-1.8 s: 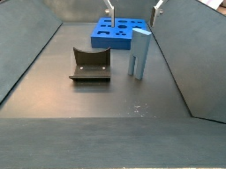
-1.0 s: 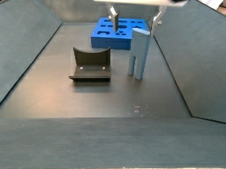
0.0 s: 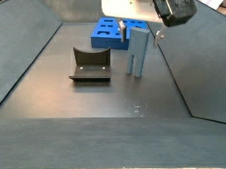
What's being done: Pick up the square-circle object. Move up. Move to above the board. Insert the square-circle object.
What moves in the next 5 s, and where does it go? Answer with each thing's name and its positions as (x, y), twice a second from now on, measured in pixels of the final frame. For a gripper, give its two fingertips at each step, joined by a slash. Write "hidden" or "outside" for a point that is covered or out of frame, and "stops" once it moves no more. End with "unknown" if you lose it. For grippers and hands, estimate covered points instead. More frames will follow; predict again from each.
light blue two-pronged peg: (137, 50) (140, 50) (141, 51) (143, 52) (145, 40) (147, 24) (149, 6) (142, 0) hidden hidden (125, 0)
gripper: (125, 42)/(152, 47) (134, 47)/(146, 50) (135, 47)/(147, 50) (137, 48)/(149, 51) (138, 40)/(151, 43) (139, 25)/(152, 27) outside/(157, 2) outside outside outside outside

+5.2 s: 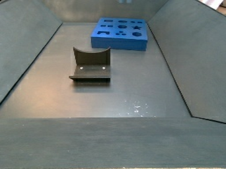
light blue two-pronged peg: (125, 0) (128, 0) (131, 0) (135, 0) (135, 0) (137, 1) (136, 4) (136, 6) (135, 7) (138, 9) (139, 10)
gripper: outside outside outside outside outside (132, 0)/outside (133, 1)/outside (131, 5)/(139, 4) (130, 6)/(138, 5) (133, 8)/(141, 7) (137, 9)/(145, 9)

